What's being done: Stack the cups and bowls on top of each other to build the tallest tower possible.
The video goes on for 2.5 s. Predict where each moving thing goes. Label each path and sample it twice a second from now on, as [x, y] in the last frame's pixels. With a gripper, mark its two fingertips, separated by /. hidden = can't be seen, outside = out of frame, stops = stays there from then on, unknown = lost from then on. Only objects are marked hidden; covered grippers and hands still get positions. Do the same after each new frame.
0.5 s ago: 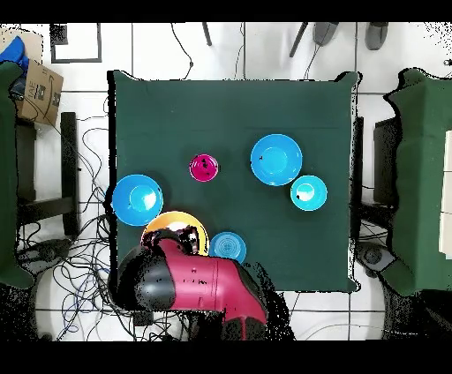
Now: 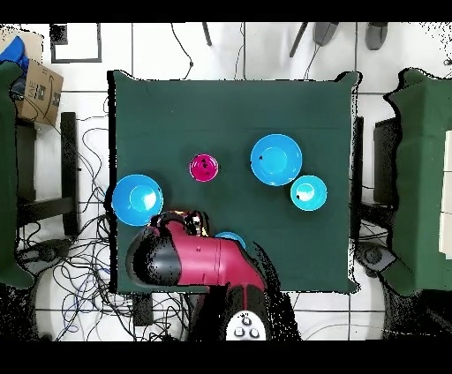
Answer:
gripper: [178, 211]/[193, 210] [185, 203]/[200, 202] [203, 198]/[217, 198] [216, 192]/[231, 193] [228, 189]/[242, 190] [237, 186]/[251, 187]

